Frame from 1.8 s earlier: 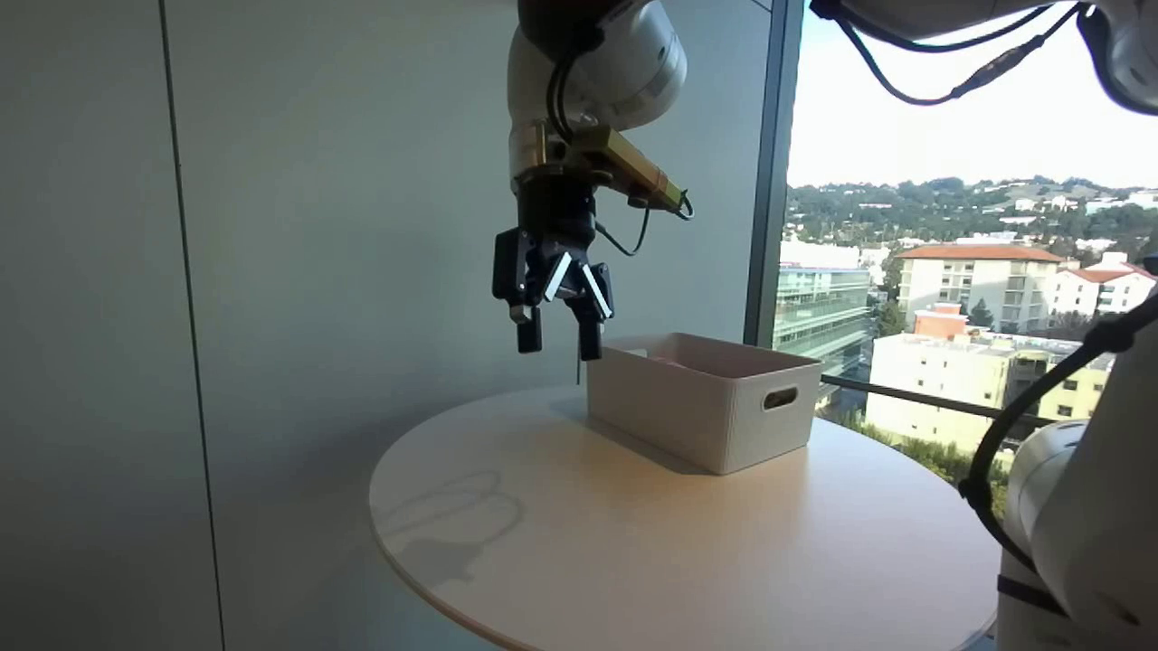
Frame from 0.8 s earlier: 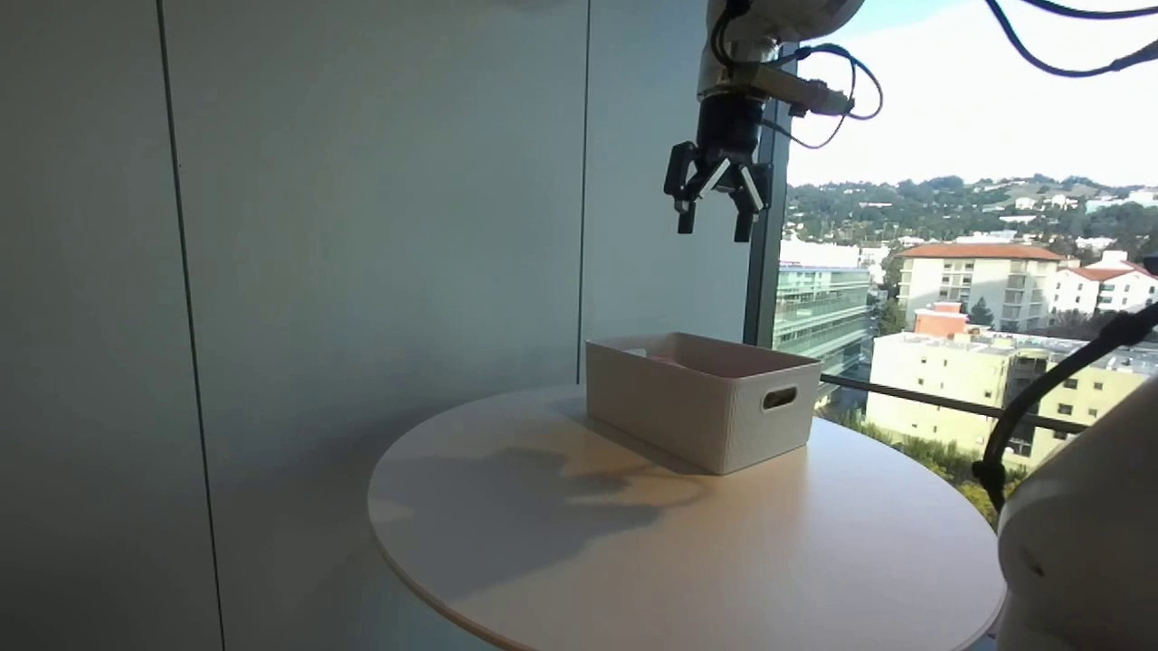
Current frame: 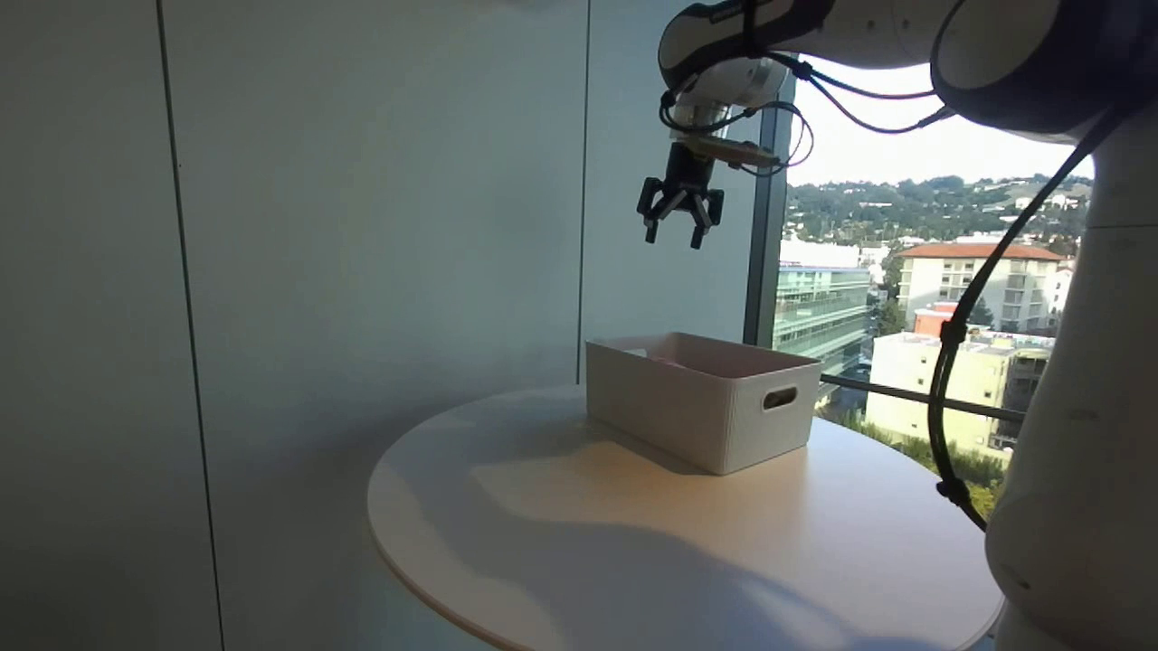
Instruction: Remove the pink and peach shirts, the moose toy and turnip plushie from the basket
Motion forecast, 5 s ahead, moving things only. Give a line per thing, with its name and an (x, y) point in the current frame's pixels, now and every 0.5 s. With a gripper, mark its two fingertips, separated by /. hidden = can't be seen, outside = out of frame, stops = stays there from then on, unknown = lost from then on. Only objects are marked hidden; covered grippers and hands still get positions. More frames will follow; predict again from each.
pink shirt: (666, 383) (666, 383) (666, 383) (666, 383) (666, 383) hidden (646, 378) (662, 317) (655, 213) (598, 326) (541, 439)
gripper: (696, 247)/(654, 243) (676, 294)/(635, 285) (671, 337)/(629, 330) (686, 355)/(644, 357) (700, 375)/(659, 370) (695, 390)/(669, 385) (639, 353)/(634, 352) (674, 262)/(670, 262) (664, 162)/(659, 161) (584, 198)/(580, 196) (548, 312)/(537, 305)

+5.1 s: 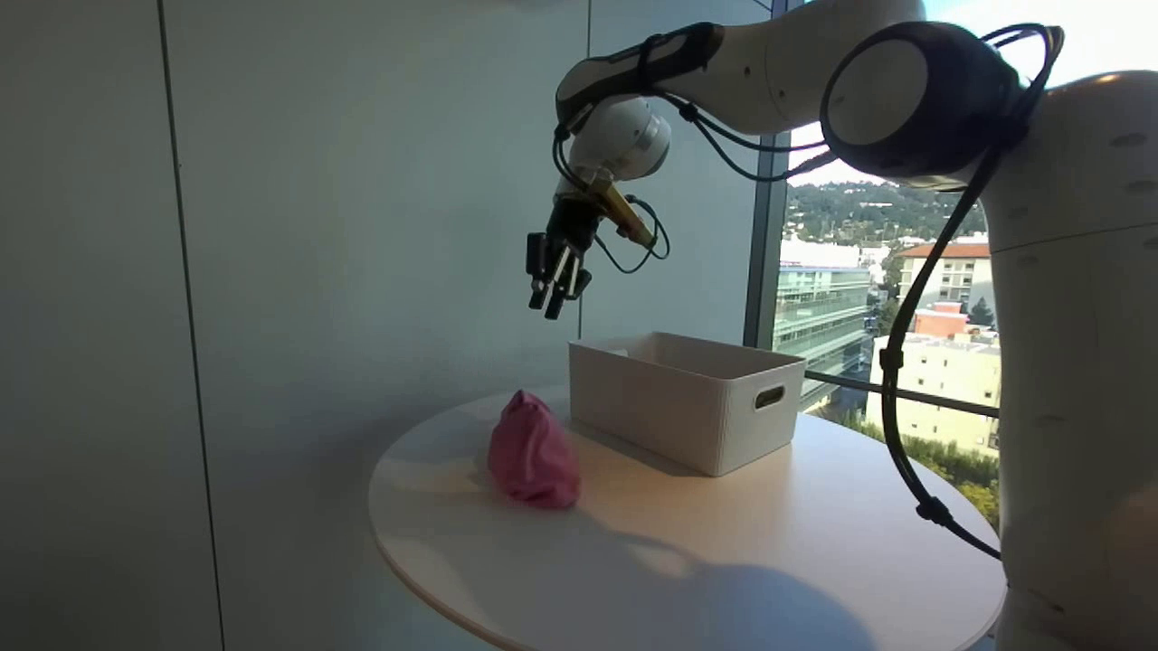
white plastic basket: (686, 401) (686, 401) (686, 401) (686, 401) (686, 401) (683, 401) (672, 401) (651, 397) stops
peach shirt: hidden hidden hidden hidden hidden hidden hidden hidden (625, 374) (619, 299) (613, 224)
brown moose toy: hidden hidden hidden hidden hidden hidden hidden hidden (597, 339) (583, 250) (568, 161)
gripper: (552, 319)/(538, 310) (625, 254)/(588, 241) (695, 261)/(649, 255) (698, 323)/(651, 322) (703, 348)/(655, 347) (686, 374)/(640, 374) (641, 414)/(600, 411) (610, 411)/(593, 407) (630, 333)/(625, 332) (640, 238)/(635, 237) (636, 143)/(631, 140)

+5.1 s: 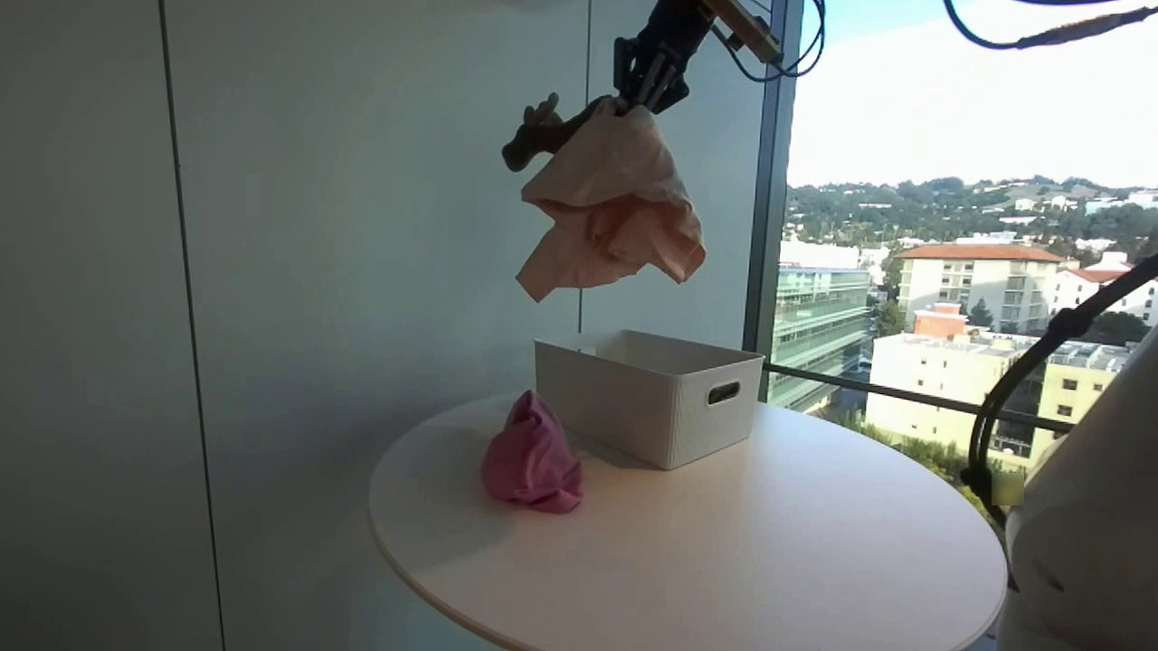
peach shirt: (612, 204) (565, 314) (548, 481) stops
brown moose toy: (565, 137) (516, 253) (501, 423) stops
gripper: (621, 135)/(616, 132) (565, 241)/(561, 237) (575, 321)/(557, 306) (654, 257)/(615, 238) (700, 274)/(655, 270) (705, 334)/(658, 334) (725, 365)/(676, 370) (733, 361)/(685, 367) (717, 373)/(670, 373) (729, 399)/(681, 401) (732, 405)/(684, 407)

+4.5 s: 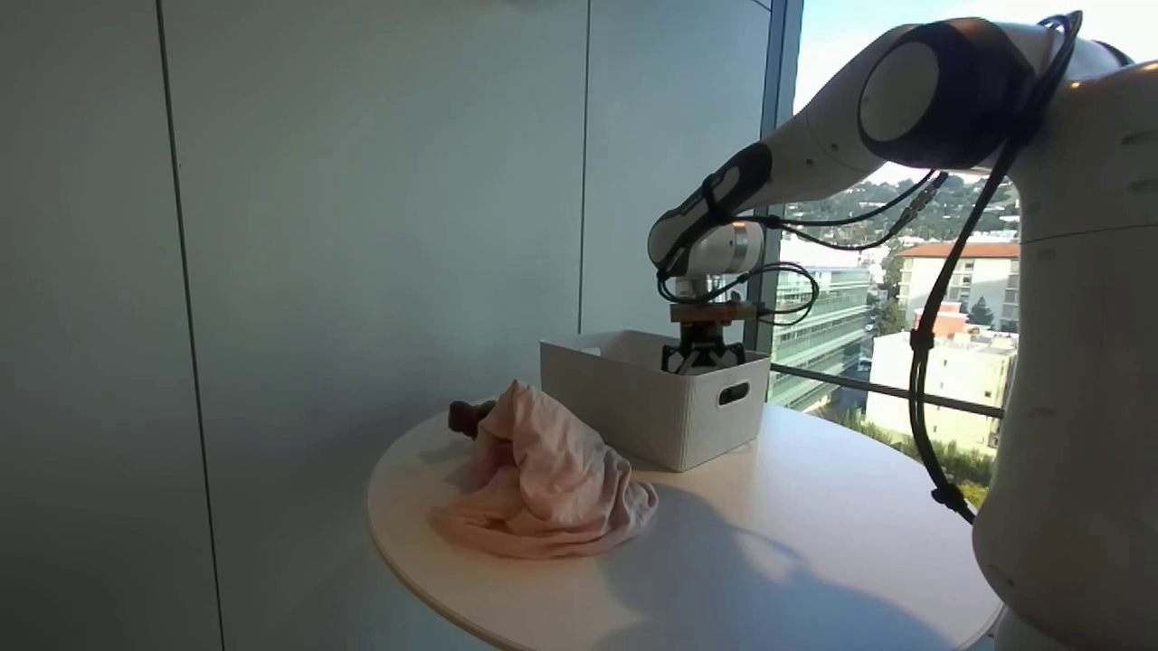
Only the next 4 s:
red and green turnip plushie: hidden hidden hidden hidden hidden (692, 284) (602, 269) (542, 344) (528, 412)
gripper: (729, 400)/(682, 401) (732, 406)/(684, 408) (733, 418)/(702, 418) (732, 415)/(725, 415) (723, 374)/(717, 373) (698, 267)/(692, 267) (598, 242)/(593, 240) (539, 309)/(534, 305) (561, 334)/(532, 316)

